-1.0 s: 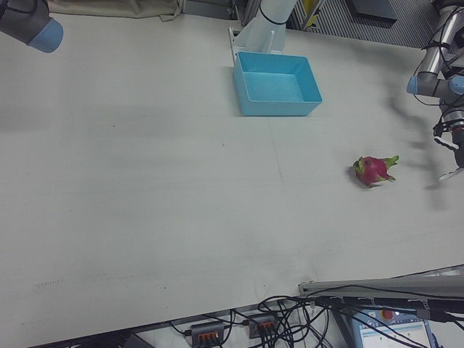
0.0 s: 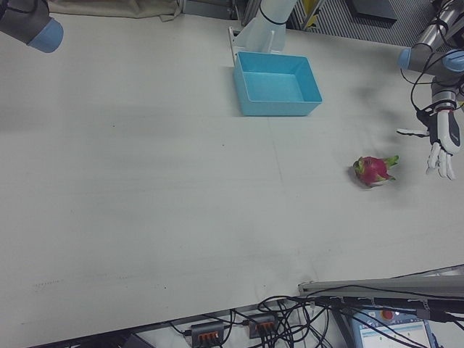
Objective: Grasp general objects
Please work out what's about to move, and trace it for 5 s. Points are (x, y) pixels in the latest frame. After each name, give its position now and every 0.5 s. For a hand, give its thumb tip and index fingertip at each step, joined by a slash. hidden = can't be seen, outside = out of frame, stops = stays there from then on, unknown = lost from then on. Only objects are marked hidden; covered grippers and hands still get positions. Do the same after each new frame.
pink dragon fruit: (373, 170) (373, 170) (373, 170) (369, 170) (366, 169) (361, 166) (356, 163) (357, 162) (357, 144) (356, 118) (356, 92)
white five-fingered robot hand: (397, 130)/(428, 173) (383, 132)/(406, 173) (369, 134)/(387, 174) (359, 139)/(375, 180) (350, 145)/(364, 185) (346, 149)/(358, 181) (343, 152)/(354, 177) (345, 152)/(355, 176) (346, 132)/(354, 158) (348, 103)/(351, 131) (350, 74)/(349, 105)

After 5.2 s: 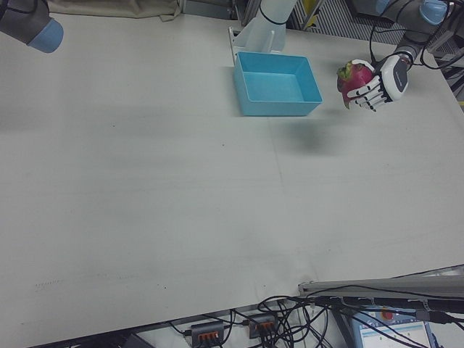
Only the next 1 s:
pink dragon fruit: (355, 82) (341, 65) (333, 55)
white five-fingered robot hand: (351, 63)/(348, 95) (340, 45)/(330, 74) (333, 33)/(319, 62)

